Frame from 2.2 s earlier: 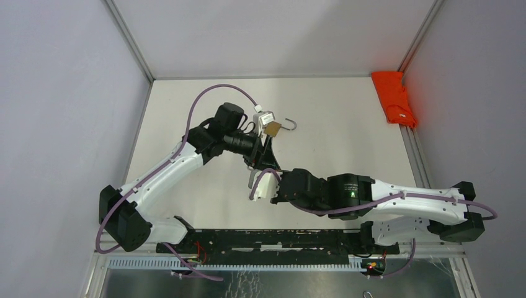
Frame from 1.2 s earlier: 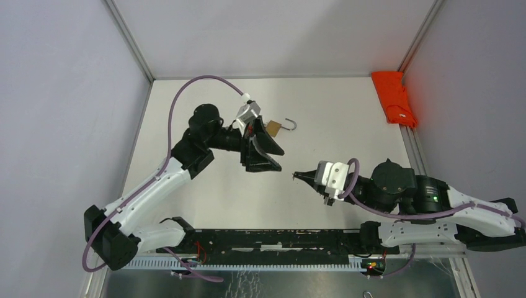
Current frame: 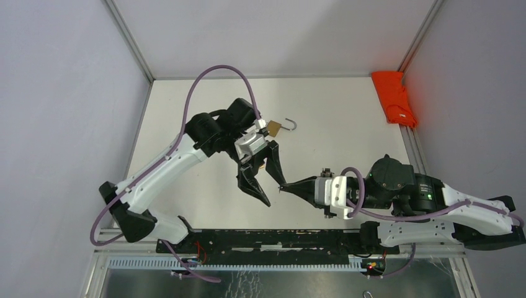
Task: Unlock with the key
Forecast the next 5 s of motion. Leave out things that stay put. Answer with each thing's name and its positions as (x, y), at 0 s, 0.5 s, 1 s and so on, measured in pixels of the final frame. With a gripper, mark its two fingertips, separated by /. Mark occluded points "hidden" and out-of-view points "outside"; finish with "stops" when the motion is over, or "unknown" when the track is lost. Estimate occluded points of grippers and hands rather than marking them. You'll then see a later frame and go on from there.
small silver key: (280, 189) (275, 191) (275, 192) (275, 193) (276, 192) (277, 191) (274, 181) (271, 172) (267, 162) (268, 140) (272, 110)
robot's left gripper: (287, 191)/(271, 205) (281, 196)/(269, 206) (277, 199)/(271, 204) (274, 201)/(274, 201) (273, 192)/(273, 192) (272, 188)/(272, 188) (270, 179)/(270, 179) (267, 167)/(267, 167) (265, 163)/(265, 163) (263, 136)/(263, 136) (285, 102)/(285, 102)
robot's right gripper: (279, 186)/(279, 186) (273, 188)/(273, 188) (274, 188)/(274, 188) (273, 189)/(273, 189) (278, 189)/(278, 189) (281, 190)/(281, 190) (291, 179)/(296, 165) (264, 172)/(267, 166) (276, 154)/(279, 149) (282, 136)/(285, 133) (291, 129)/(295, 126)

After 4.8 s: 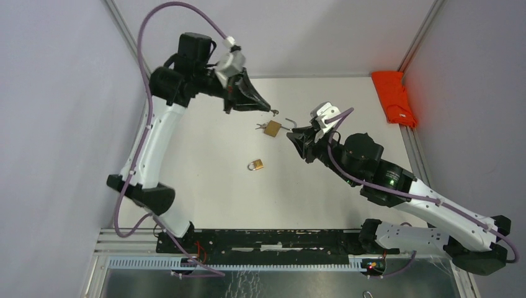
small silver key: (275, 112) (266, 106) (265, 123) (268, 150) (270, 150) (270, 149) (269, 147) (269, 147) (268, 147) (269, 145) (275, 149)
robot's left gripper: (272, 110)/(272, 110) (276, 86)/(276, 86) (258, 130)/(258, 130) (264, 149)/(264, 149) (266, 147)/(266, 147) (267, 147)/(267, 147) (267, 147)/(267, 147) (267, 147)/(267, 147) (264, 146)/(264, 146) (261, 137)/(261, 137) (264, 145)/(266, 149)
robot's right gripper: (288, 132)/(292, 128) (301, 125)/(306, 122) (288, 121)/(291, 118) (281, 140)/(281, 136) (274, 151)/(273, 144) (271, 150)/(270, 144) (269, 147)/(269, 145) (272, 146)/(271, 143) (269, 144)/(269, 142) (271, 141)/(271, 139) (277, 145)/(277, 143)

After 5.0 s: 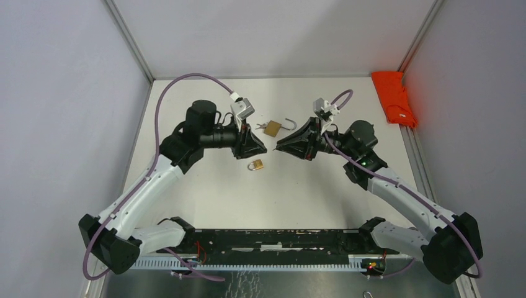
small silver key: (275, 149) (275, 152) (271, 156) (269, 156) (268, 155) (267, 154) (266, 154) (265, 152) stops
robot's left gripper: (264, 146)/(267, 150) (265, 151)/(265, 165) (268, 150)/(267, 164) (269, 152)/(268, 162) (268, 157)/(268, 157) (267, 156)/(267, 156) (264, 155)/(264, 155) (264, 150)/(264, 150) stops
robot's right gripper: (277, 145)/(277, 143) (278, 149)/(278, 147) (272, 152)/(272, 150) (267, 154)/(267, 151) (268, 154)/(267, 151) (267, 152)/(267, 150) (267, 156)/(268, 144) (273, 139)/(274, 134) (266, 141)/(267, 137) (264, 146)/(264, 142) (262, 149)/(262, 147)

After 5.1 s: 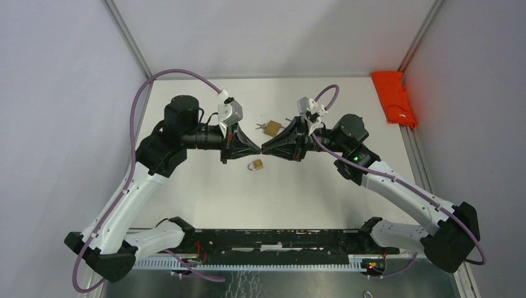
small silver key: (262, 151) (263, 151) (264, 151) (264, 151) (265, 152) (264, 153) (263, 152) (262, 150) (269, 145) (284, 139) (305, 135)
robot's left gripper: (261, 151)/(261, 151) (261, 152)/(261, 152) (262, 151)/(262, 151) (262, 151)/(262, 151) (262, 152)/(262, 152) (262, 152)/(262, 152) (261, 152)/(261, 152) (261, 151)/(261, 151) (258, 142)/(261, 154) (256, 130)/(263, 137) (254, 152)/(264, 158)
robot's right gripper: (262, 149)/(262, 147) (261, 153)/(261, 143) (261, 142)/(263, 129) (262, 143)/(262, 136) (262, 146)/(262, 137) (263, 146)/(264, 137) (262, 150)/(263, 145) (263, 148)/(263, 148) (266, 144)/(266, 144) (290, 136)/(290, 136) (310, 135)/(310, 135)

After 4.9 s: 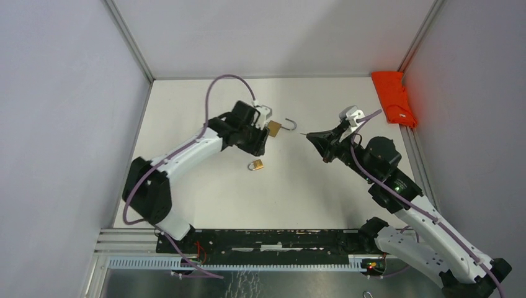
small silver key: (304, 134) (312, 139) (315, 141) (315, 141) (314, 141) (311, 144) (301, 152) (290, 158) (280, 162) (281, 164) (281, 166)
small brass padlock: (256, 165) (256, 165) (256, 165) (256, 166) (256, 167) (256, 165) hidden hidden (257, 160) (262, 164) (267, 168)
robot's left gripper: (254, 148)/(264, 153) (251, 156)/(262, 165) (253, 157)/(261, 167) (254, 162)/(262, 172) (256, 167)/(259, 170) (256, 161)/(259, 165) (272, 161)/(275, 167) (254, 166)/(256, 173) (255, 159)/(257, 166) (266, 168)/(267, 175) (266, 168)/(267, 175)
robot's right gripper: (308, 134)/(308, 134) (316, 139)/(316, 139) (319, 141)/(319, 141) (318, 141)/(318, 141) (318, 141)/(318, 141) (316, 144)/(316, 144) (304, 151)/(304, 151) (292, 157)/(292, 157) (284, 158)/(284, 158) (282, 158)/(282, 158) (286, 162)/(286, 162)

